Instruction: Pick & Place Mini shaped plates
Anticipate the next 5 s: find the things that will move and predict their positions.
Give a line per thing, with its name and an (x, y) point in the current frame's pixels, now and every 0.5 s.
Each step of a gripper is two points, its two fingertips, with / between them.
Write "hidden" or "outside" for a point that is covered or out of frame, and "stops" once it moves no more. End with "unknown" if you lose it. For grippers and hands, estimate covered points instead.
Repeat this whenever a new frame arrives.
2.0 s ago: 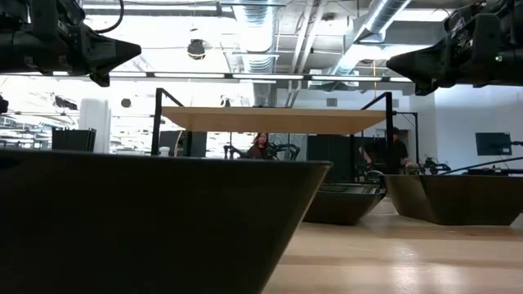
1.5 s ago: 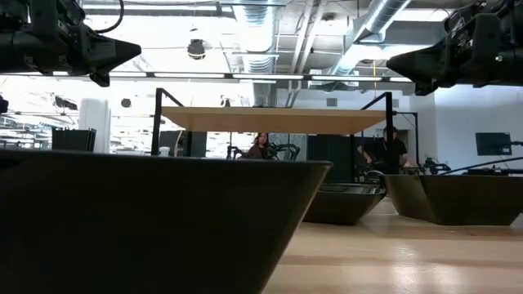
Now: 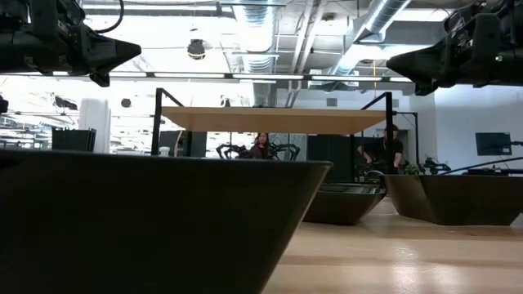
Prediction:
black teardrop mini plate: hidden hidden hidden hidden hidden hidden hidden hidden hidden (194, 70) (217, 82)
robot's left gripper: (140, 50)/(139, 50) (140, 50)/(139, 50) (139, 47)/(139, 46) (144, 20)/(143, 17) (181, 6)/outside (134, 109)/(134, 102) (96, 174)/(95, 171) (91, 191)/(90, 191) (136, 150)/(136, 150) (211, 27)/(211, 27) (219, 78)/(219, 78)
robot's right gripper: (386, 63)/(384, 66) (386, 62)/(384, 66) (386, 62)/(384, 66) (380, 23)/(378, 29) (361, 23)/(354, 35) outside/(352, 15) stops

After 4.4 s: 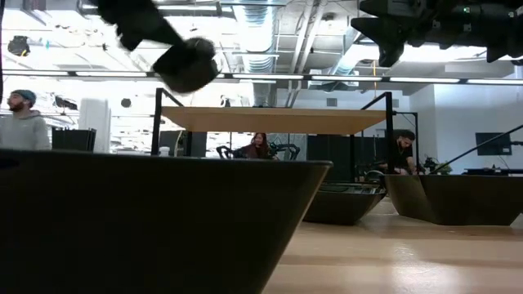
black teardrop mini plate: (186, 66) (216, 79) (212, 90) (206, 100) (202, 107) stops
robot's left gripper: (190, 42)/(190, 42) (222, 68)/(222, 68) (212, 95)/(212, 95) (207, 96)/(209, 96) (235, 41)/(236, 34) (154, 50)/(149, 26) (41, 163)/(30, 151) (42, 191)/(29, 185) (56, 190)/(42, 186) (49, 208)/(34, 207) (59, 165)/(58, 165)

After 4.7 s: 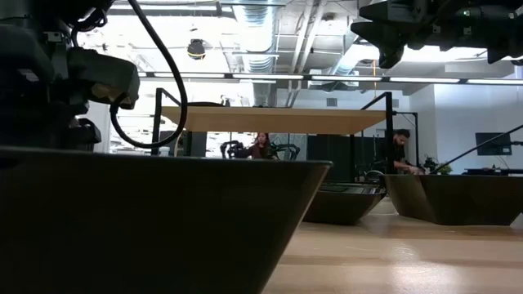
black teardrop mini plate: hidden (85, 139) (160, 100) (218, 72) (205, 91) (195, 105) stops
robot's left gripper: (50, 206)/(43, 205) (90, 113)/(90, 112) outside (204, 80)/(204, 80) (195, 97)/(195, 97) (222, 63)/(222, 64) (212, 4)/outside (213, 4)/(211, 0) (216, 10)/(215, 6) (216, 9)/(214, 6) outside
robot's right gripper: (360, 10)/(352, 23) (360, 10)/(352, 23) (360, 10)/(352, 23) (360, 10)/(352, 23) (360, 10)/(352, 23) (360, 9)/(352, 23) (317, 36)/(309, 47) (339, 165)/(332, 162) (345, 208)/(340, 201) (333, 158)/(333, 158) (273, 41)/(273, 40)

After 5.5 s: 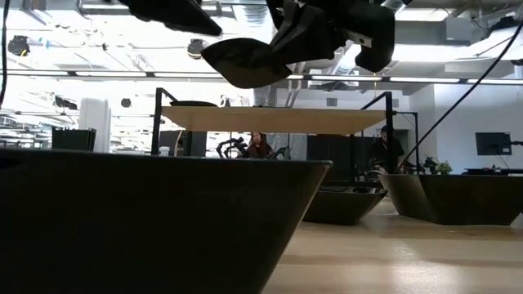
black teardrop mini plate: (245, 63) (243, 60) (236, 60) (243, 56) (216, 85) (203, 99) stops
robot's left gripper: (222, 38)/(214, 34) (231, 53)/(227, 53) (227, 50)/(227, 50) (238, 48)/(238, 48) (217, 78)/(217, 79) (204, 95)/(204, 95) (198, 106)/(196, 108) (213, 91)/(211, 95) (216, 80)/(213, 88) (230, 36)/(229, 36) (192, 8)/outside
robot's right gripper: (261, 62)/(261, 62) (259, 58)/(258, 58) (259, 53)/(253, 50) outside outside (346, 12)/(336, 13) (341, 6)/(331, 7) (336, 12)/(328, 12) (336, 12)/(328, 12) (336, 10)/(329, 13) (320, 32)/(316, 34)

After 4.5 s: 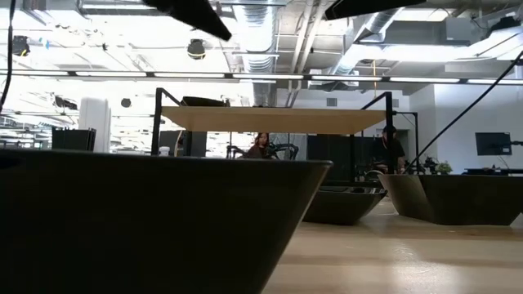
black square mini plate: hidden hidden hidden hidden hidden hidden (266, 58) (260, 74) (253, 94) (251, 102) (253, 103)
robot's left gripper: (230, 36)/(229, 36) (192, 8)/outside (200, 53)/(195, 46) (200, 53)/(197, 47) (194, 26)/(189, 16) stops
robot's right gripper: (336, 10)/(329, 13) (320, 32)/(316, 34) (269, 35)/(243, 43) (180, 160)/(166, 153) (194, 197)/(192, 196) (242, 82)/(242, 82) (266, 29)/(266, 29) (257, 94)/(257, 93) (255, 90)/(254, 88) (261, 97)/(261, 96) (256, 108)/(256, 107)

